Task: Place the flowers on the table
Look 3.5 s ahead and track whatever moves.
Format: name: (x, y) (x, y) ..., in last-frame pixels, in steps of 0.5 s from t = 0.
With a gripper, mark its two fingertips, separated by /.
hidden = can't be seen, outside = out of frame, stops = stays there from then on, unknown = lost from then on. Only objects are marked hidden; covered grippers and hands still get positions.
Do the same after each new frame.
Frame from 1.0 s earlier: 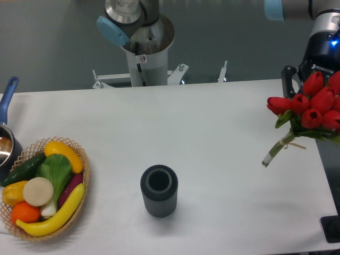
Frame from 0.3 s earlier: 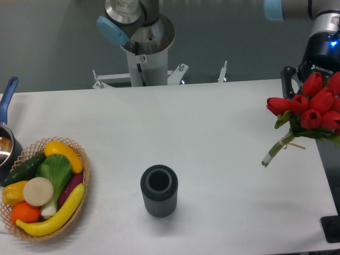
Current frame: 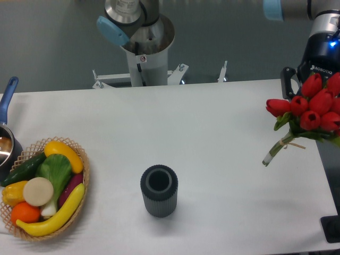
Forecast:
red tulip bouquet: (307, 116) (301, 135) (273, 160) (258, 174) (245, 184) (239, 189) (237, 192) (237, 192)
gripper: (312, 127)/(291, 120) (306, 139)/(286, 135) (287, 153)/(270, 149) (268, 168)/(257, 164) (261, 171)/(251, 166) (253, 180)/(243, 174) (260, 182)/(238, 169) (295, 169)/(262, 156)

